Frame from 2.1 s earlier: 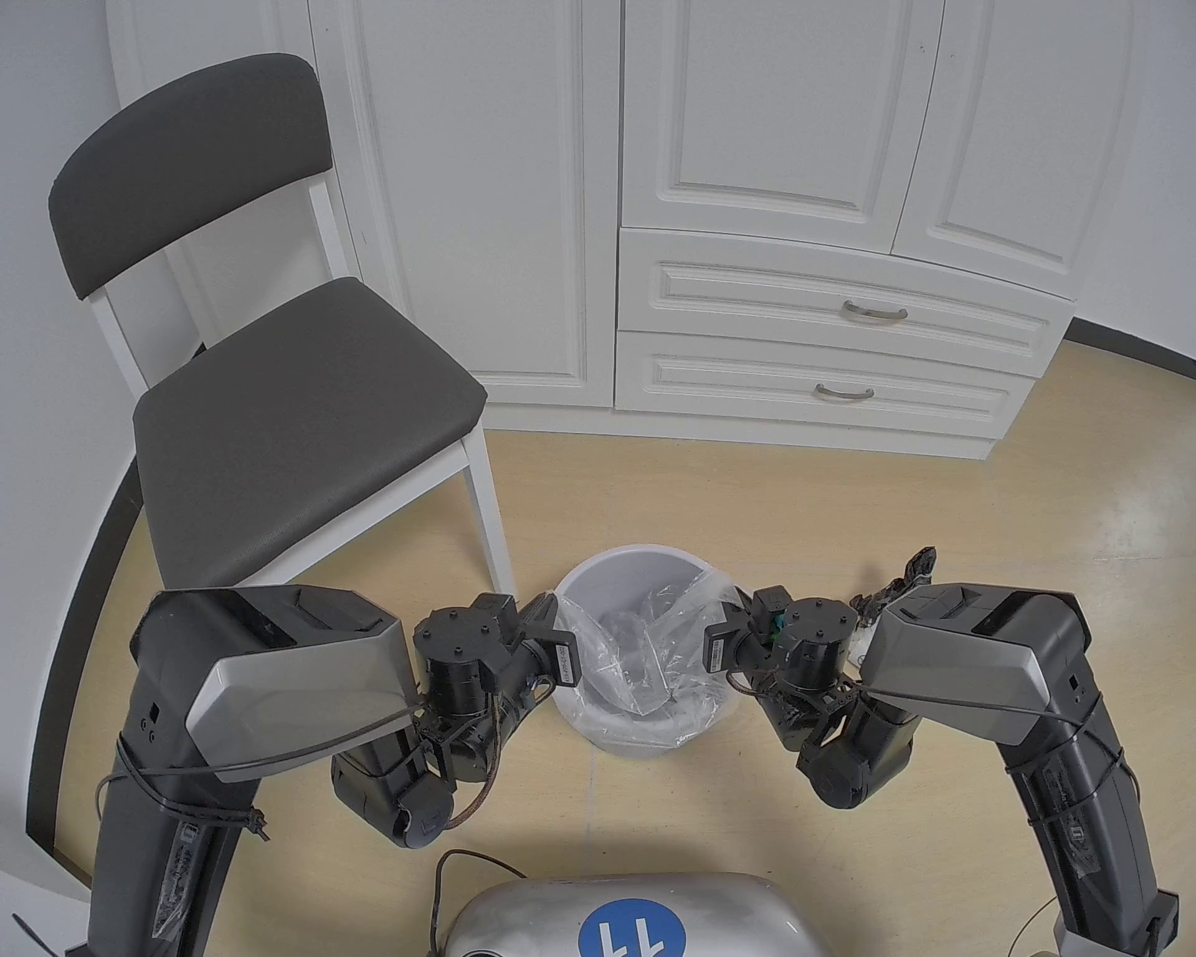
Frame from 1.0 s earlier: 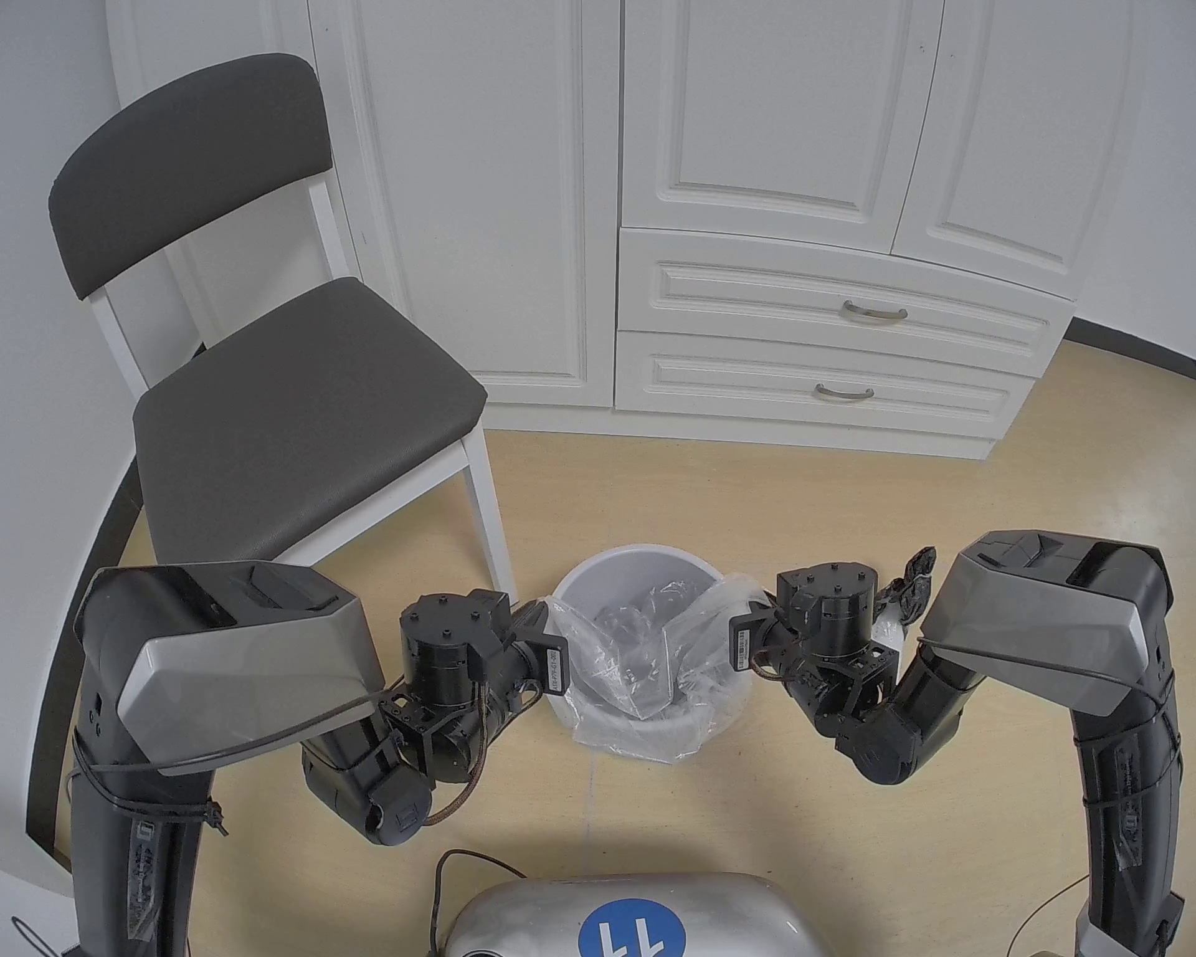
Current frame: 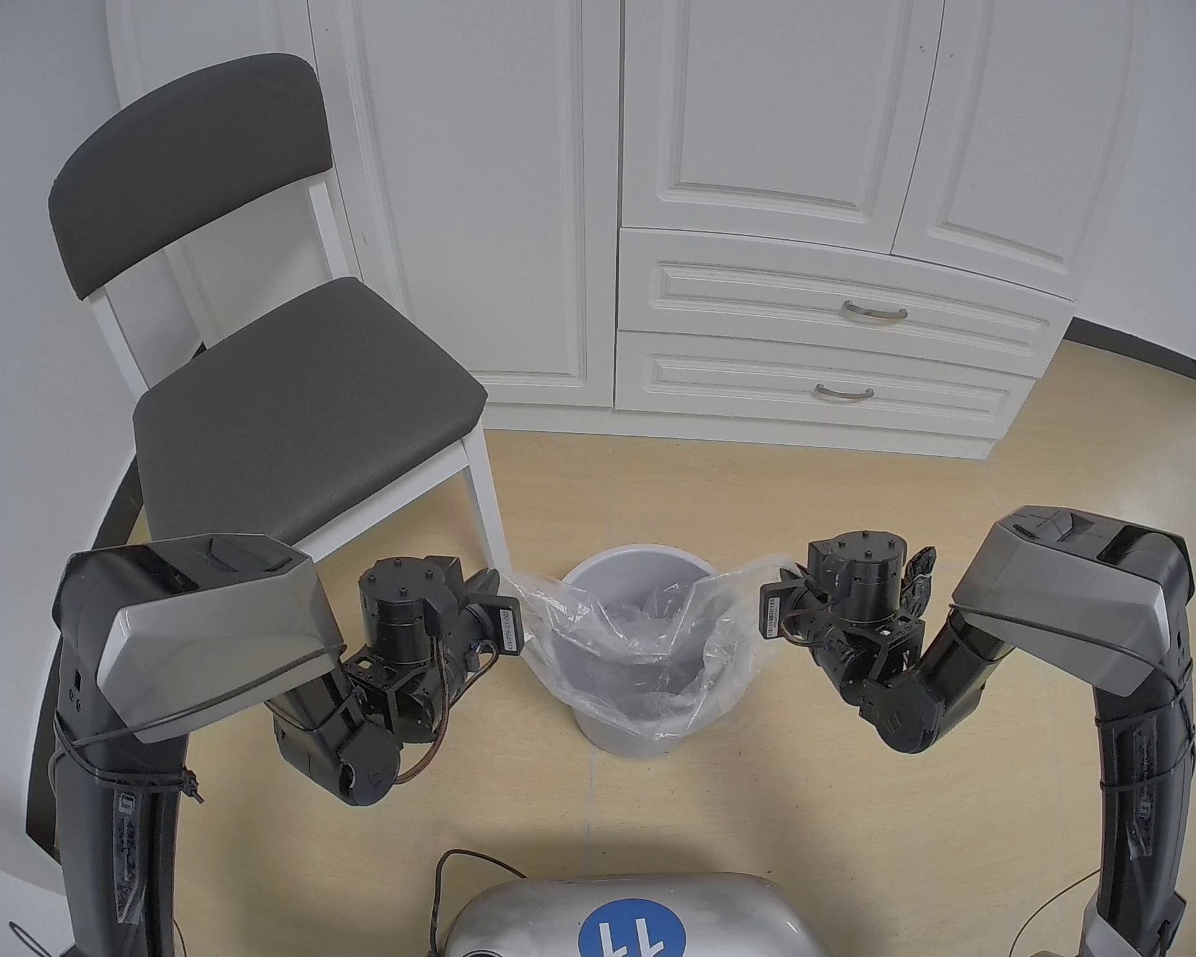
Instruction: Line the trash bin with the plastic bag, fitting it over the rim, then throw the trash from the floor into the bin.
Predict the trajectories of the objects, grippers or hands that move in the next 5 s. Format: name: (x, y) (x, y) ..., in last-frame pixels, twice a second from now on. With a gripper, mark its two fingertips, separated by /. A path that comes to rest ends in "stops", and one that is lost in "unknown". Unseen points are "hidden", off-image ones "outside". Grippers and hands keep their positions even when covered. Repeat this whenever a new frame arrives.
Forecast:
clear plastic bag: (645, 649) (648, 647) (658, 664) (664, 679) (668, 691) (662, 681) (652, 666) stops
robot's left gripper: (489, 574)/(494, 574) (480, 571)/(486, 572) (481, 609)/(486, 611) (475, 616)/(480, 617) (496, 655)/(501, 657) (496, 643)/(500, 645) (473, 610)/(478, 611) (476, 627)/(481, 629) (493, 643)/(498, 645) (489, 631)/(494, 632) (486, 633)/(491, 634)
robot's right gripper: (787, 569)/(791, 568) (817, 583)/(822, 582) (842, 624)/(846, 622) (865, 629)/(869, 627) (860, 647)/(864, 645) (823, 601)/(827, 600) (809, 559)/(814, 558) (828, 607)/(832, 606) (826, 615)/(829, 613) (821, 624)/(825, 623) (774, 648)/(845, 612)

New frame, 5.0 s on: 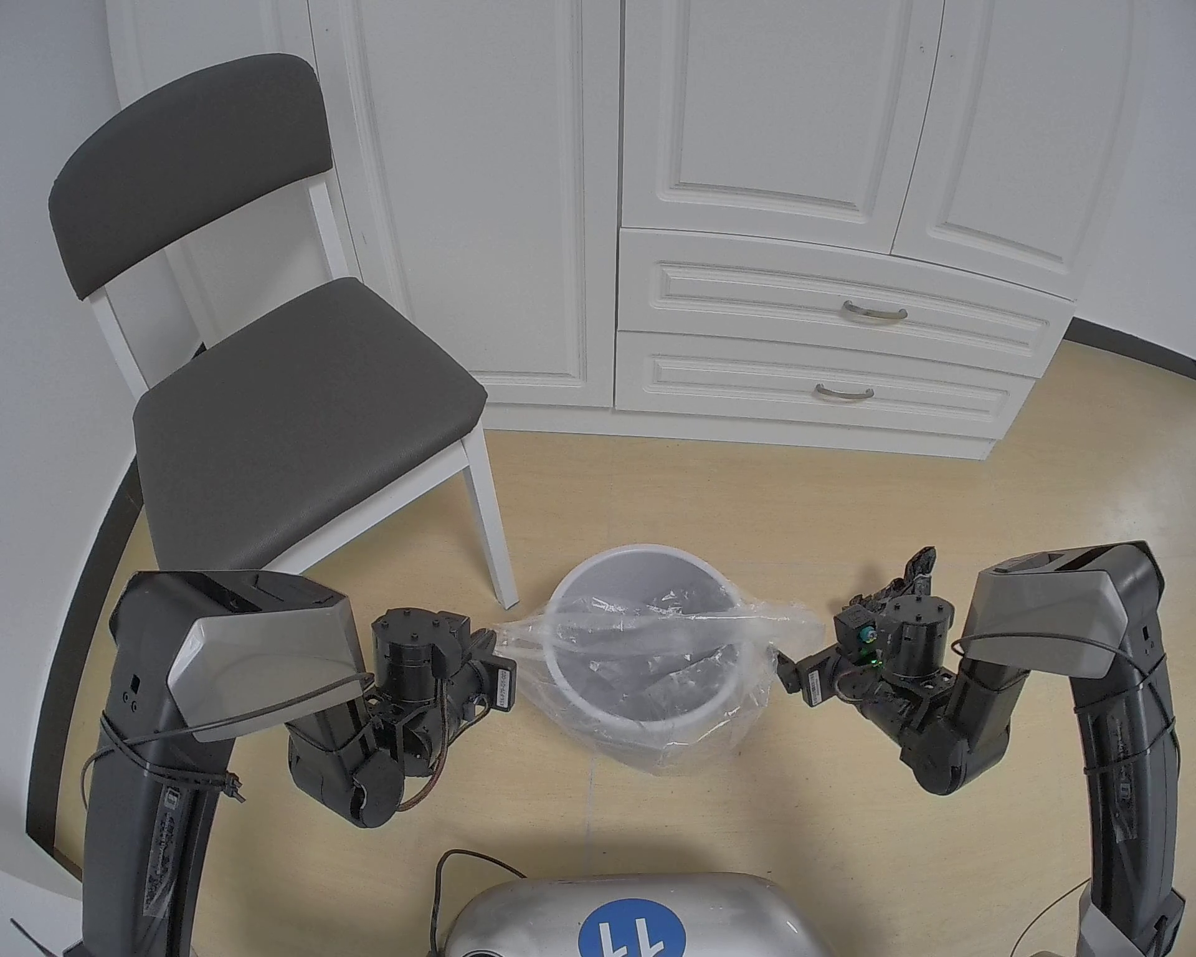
robot's right gripper: (774, 648)/(845, 612) (818, 639)/(867, 623) (840, 592)/(890, 587) (834, 597)/(885, 585) (876, 616)/(912, 598) (886, 595)/(932, 585) (860, 594)/(932, 588) (855, 609)/(931, 590) (838, 599)/(920, 573) (788, 577)/(872, 535) (737, 590)/(801, 506)

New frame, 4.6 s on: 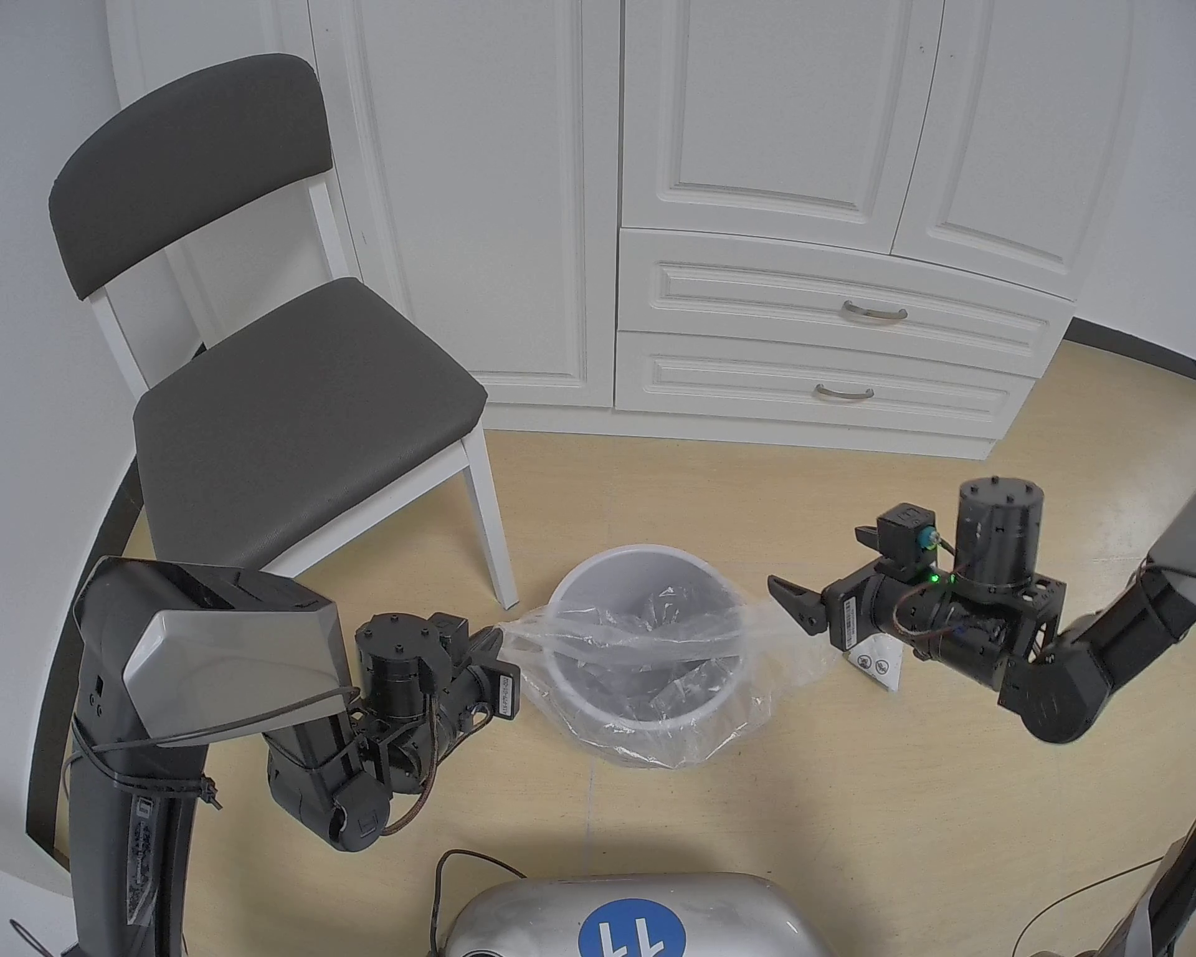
clear plastic bag: (663, 673) (660, 675) (657, 676) (655, 677) (653, 669) (652, 656) (650, 648) (648, 640) (649, 634) stops
robot's left gripper: (492, 632)/(497, 633) (469, 625)/(516, 637) (439, 623)/(527, 646) (437, 623)/(525, 646) (429, 616)/(517, 638) (417, 596)/(508, 615) (413, 586)/(506, 606) (412, 581)/(507, 602) (412, 581)/(507, 602) (423, 583)/(520, 607) (429, 588)/(525, 614)
robot's right gripper: (775, 581)/(857, 534) (723, 602)/(784, 514) (713, 685)/(756, 590) (683, 688)/(723, 600) (665, 647)/(678, 622) (655, 525)/(659, 523) (640, 506)/(644, 504) (614, 517)/(666, 487) (643, 586)/(718, 531) (717, 582)/(805, 530) (747, 562)/(837, 526)

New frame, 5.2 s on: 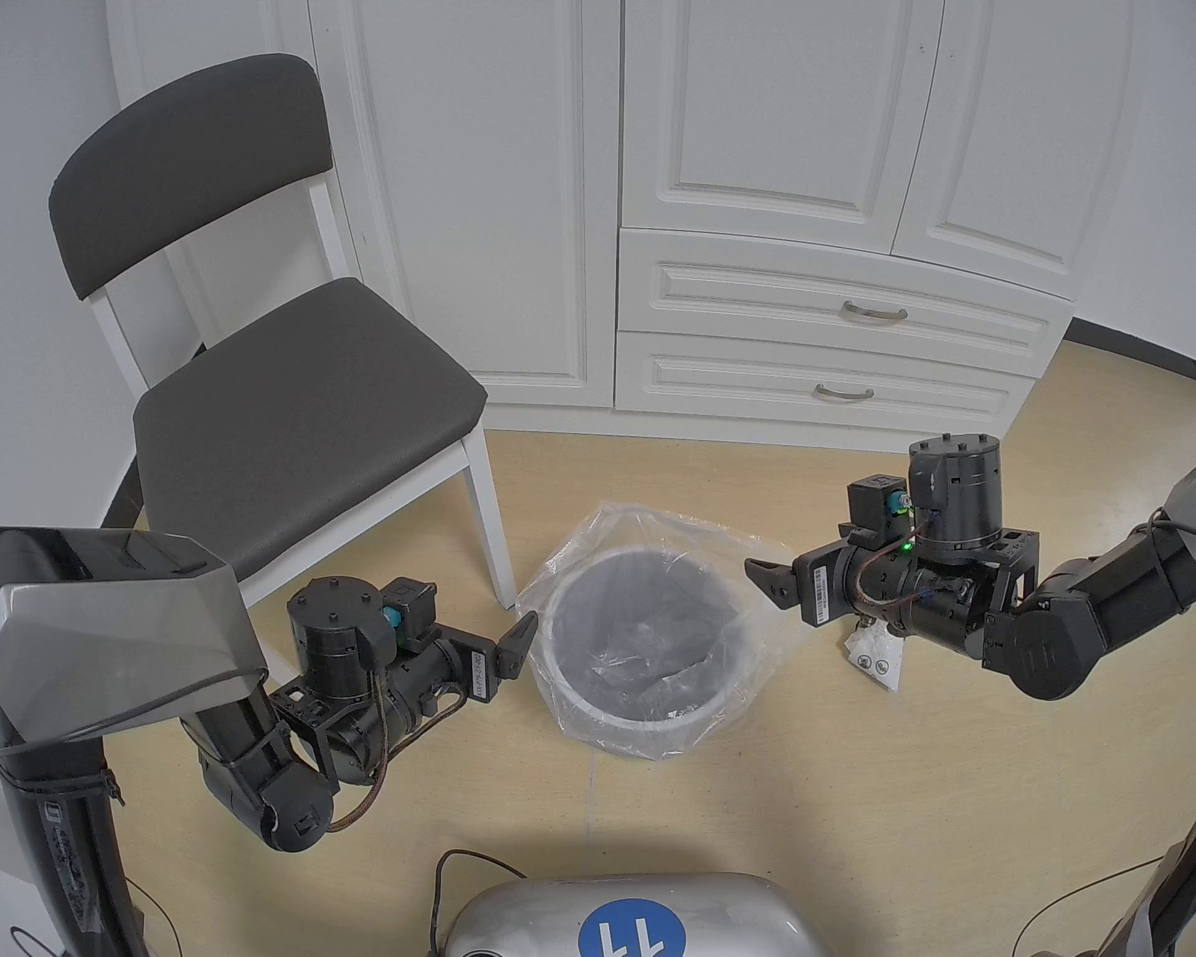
robot's left gripper: (434, 589)/(530, 615) (447, 594)/(543, 619) (489, 584)/(580, 599) (464, 577)/(546, 584) (448, 576)/(528, 581) (438, 563)/(517, 567) (441, 545)/(519, 546) (449, 550)/(527, 550) (460, 547)/(543, 551) (472, 548)/(553, 550) (461, 550)/(538, 548)
robot's right gripper: (754, 563)/(842, 530) (758, 570)/(845, 537) (735, 612)/(817, 581) (725, 607)/(803, 585) (734, 609)/(809, 590) (725, 560)/(801, 549) (721, 545)/(796, 537) (723, 545)/(796, 540) (722, 528)/(801, 522) (762, 540)/(834, 536) (756, 543)/(824, 547)

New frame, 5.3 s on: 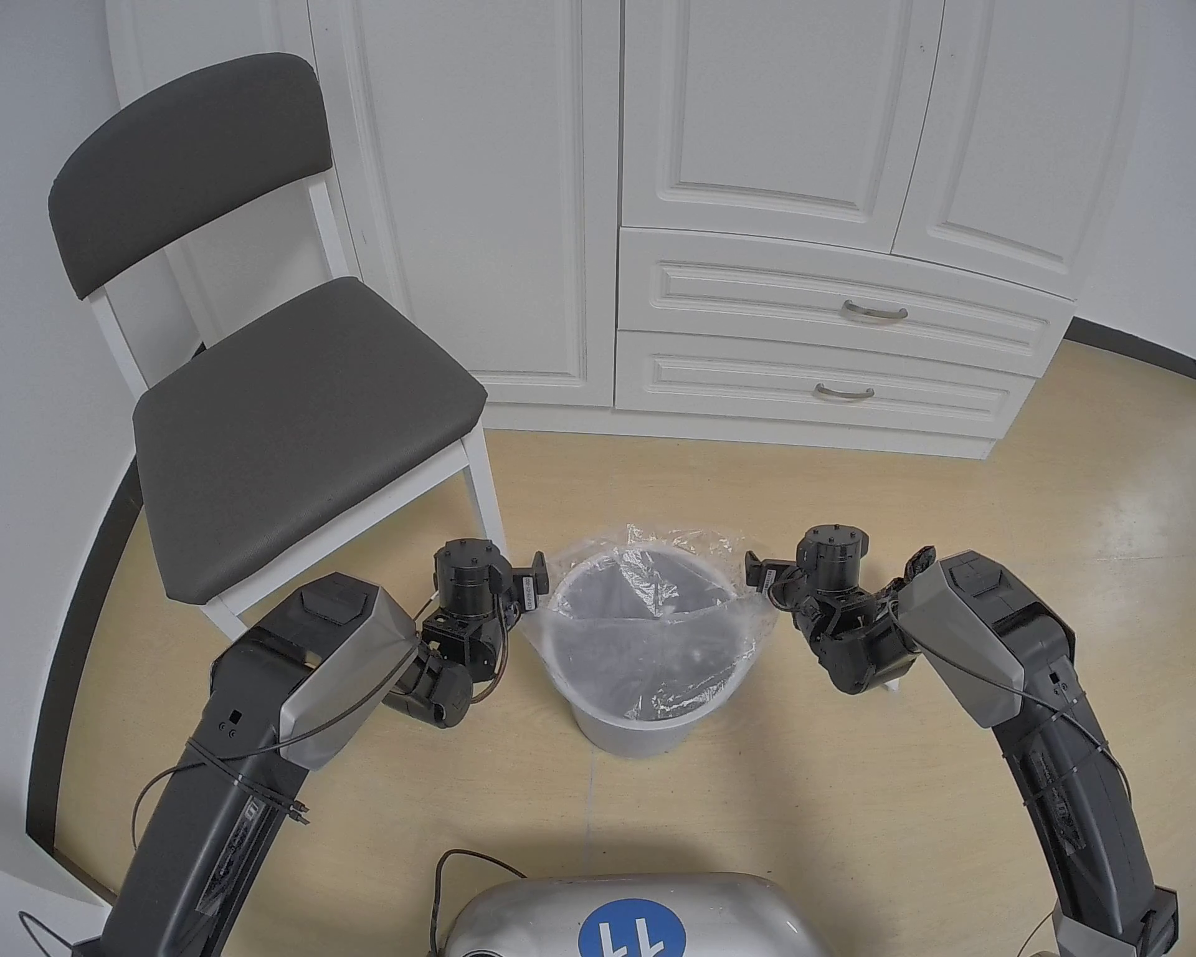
clear plastic bag: (650, 622) (650, 627) (650, 632) (653, 635) (653, 636) (651, 636) (648, 638) (644, 644) stops
robot's left gripper: (461, 556)/(537, 555) (447, 579)/(523, 580) (441, 591)/(519, 605) (436, 588)/(517, 607) (431, 600)/(517, 619) (417, 605)/(510, 622) (399, 598)/(495, 612) (384, 595)/(481, 602) (378, 586)/(477, 591) (374, 576)/(474, 580) (375, 574)/(475, 579)
robot's right gripper: (753, 554)/(819, 560) (764, 567)/(829, 572) (782, 606)/(851, 595) (788, 602)/(859, 585) (797, 572)/(873, 555) (770, 578)/(851, 568) (730, 569)/(815, 591) (729, 638)/(817, 647) (759, 712)/(845, 685) (760, 652)/(851, 629) (786, 720)/(870, 671)

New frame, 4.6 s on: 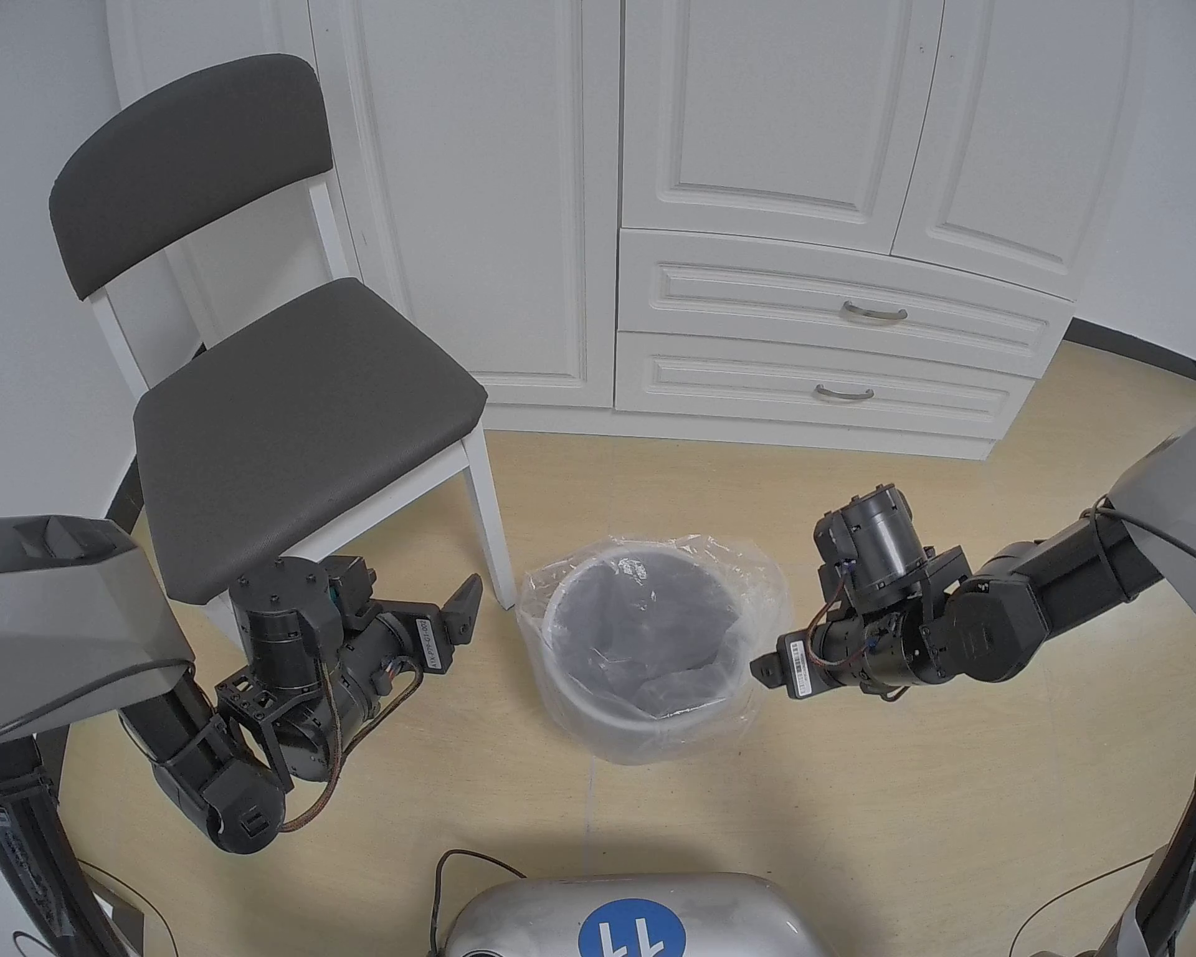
robot's right gripper: (761, 666)/(851, 639) (787, 712)/(873, 663) (724, 666)/(812, 637) (719, 743)/(801, 705) (726, 778)/(806, 725) (720, 799)/(800, 737) (748, 728)/(835, 673) (795, 663)/(878, 625) (789, 741)/(862, 689) (732, 801)/(804, 738) (702, 711)/(790, 662)

